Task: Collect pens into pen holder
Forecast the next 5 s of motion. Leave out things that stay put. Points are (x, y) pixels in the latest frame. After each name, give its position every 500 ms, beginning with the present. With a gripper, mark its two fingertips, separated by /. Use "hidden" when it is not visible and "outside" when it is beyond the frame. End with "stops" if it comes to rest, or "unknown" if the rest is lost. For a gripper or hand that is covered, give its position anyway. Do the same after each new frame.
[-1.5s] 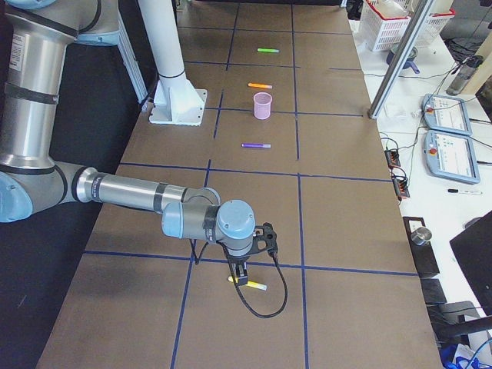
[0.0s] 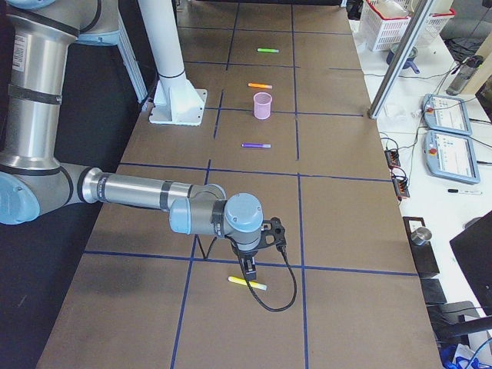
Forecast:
green pen: (268, 51) (268, 51) (268, 51) (268, 51) (268, 51) (268, 51) (269, 50) (272, 49) (276, 47) (279, 51) (277, 61)
robot's left gripper: outside/(274, 5) (275, 20)/(273, 26) (272, 41)/(270, 48) (272, 48)/(270, 56) (270, 49)/(268, 57) (270, 49)/(268, 56) (269, 52)/(268, 56) (270, 52)/(270, 54) (279, 50)/(278, 51) (282, 53)/(281, 54) (278, 68)/(278, 69)

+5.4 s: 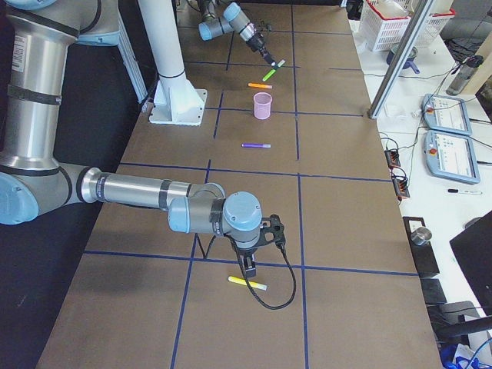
green pen: (274, 71) (274, 83) (271, 92) (266, 99) (264, 103) stops
robot's left gripper: (276, 72)/(276, 72) (275, 84)/(275, 85) (275, 92)/(275, 93) (269, 94)/(268, 98) (262, 87)/(260, 93) (262, 80)/(261, 86) (263, 66)/(260, 73) (265, 52)/(261, 60) stops
robot's right gripper: (244, 242)/(250, 269) (244, 242)/(250, 269) (244, 242)/(250, 269) (244, 243)/(250, 270) (244, 243)/(249, 270) (244, 242)/(249, 270) (245, 241)/(251, 269) (247, 238)/(252, 266) (253, 254)/(253, 283) (255, 262)/(253, 289) (255, 264)/(254, 290)

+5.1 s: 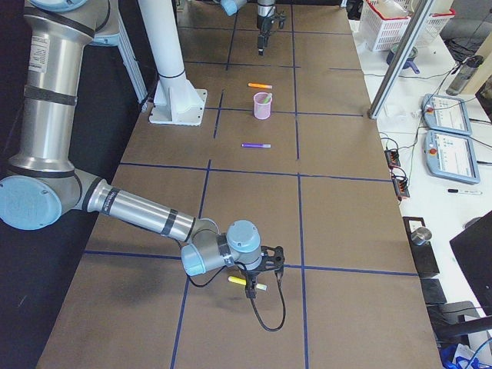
yellow pen: (248, 283) (248, 283) (248, 283) (248, 283) (248, 283) (253, 275) (271, 242) (287, 197) (300, 153) (298, 118) (289, 96)
robot's right gripper: (255, 265)/(254, 291) (257, 269)/(256, 294) (259, 269)/(259, 293) (257, 272)/(256, 291) (252, 281)/(252, 288) (257, 276)/(257, 280) (276, 241)/(277, 245) (289, 193)/(291, 197) (305, 144)/(307, 147) (302, 113)/(304, 116) (296, 86)/(297, 89)

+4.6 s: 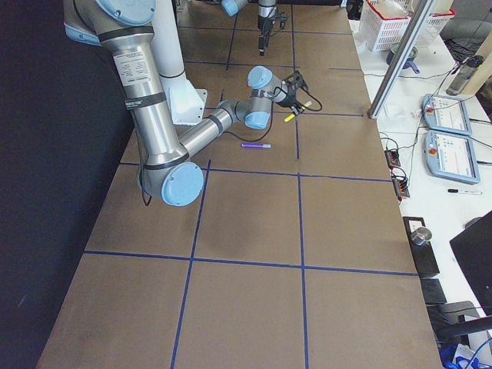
yellow pen: (298, 111) (287, 92) (277, 80) (267, 87) (266, 90) (266, 92) (267, 95) (264, 100) stops
robot's left gripper: (264, 51)/(260, 59) (268, 43)/(268, 52) (269, 41)/(269, 50) (269, 42)/(269, 50) (269, 42)/(269, 51) (269, 42)/(269, 51) (269, 42)/(269, 51) (268, 42)/(269, 51) (264, 49)/(264, 58) (263, 63)/(262, 72) (264, 76)/(264, 86)
robot's right gripper: (301, 108)/(302, 111) (294, 83)/(295, 85) (277, 76)/(278, 79) (269, 84)/(269, 87) (270, 87)/(271, 90) (270, 92)/(271, 94) (269, 91)/(270, 95) (267, 82)/(270, 95) (273, 86)/(276, 100) (280, 97)/(281, 112) (277, 104)/(280, 120)

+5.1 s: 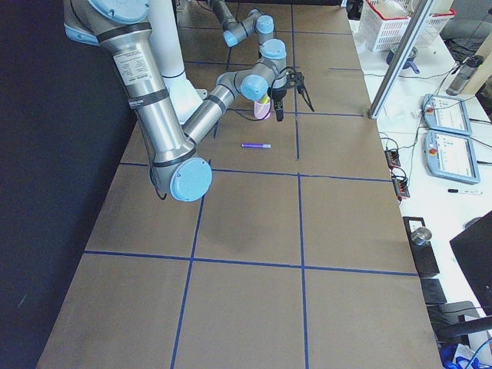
robot's left gripper: (265, 78)/(264, 87) (264, 83)/(263, 90) (262, 84)/(261, 91) (262, 85)/(261, 92) (261, 88)/(261, 90) (262, 87)/(261, 88) (270, 78)/(269, 79) (280, 74)/(279, 75) (278, 87)/(277, 88) (275, 94)/(274, 96) (272, 98)/(271, 100)

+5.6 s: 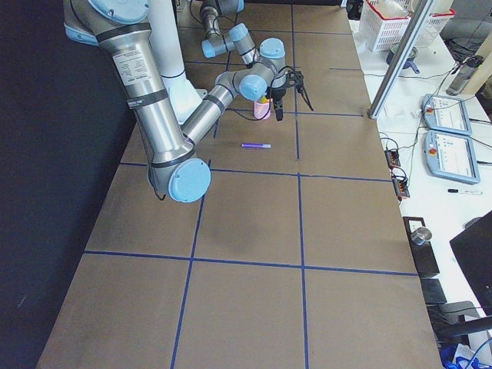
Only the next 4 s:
robot's left gripper: (270, 94)/(265, 100) (270, 89)/(265, 96) (272, 78)/(268, 87) (268, 61)/(266, 71) (266, 54)/(265, 63) stops
robot's right gripper: (277, 104)/(279, 120) (277, 104)/(279, 120) (276, 106)/(279, 122) (272, 115)/(272, 130) (262, 125)/(261, 138) (256, 134)/(256, 144) (256, 141)/(256, 147) stops

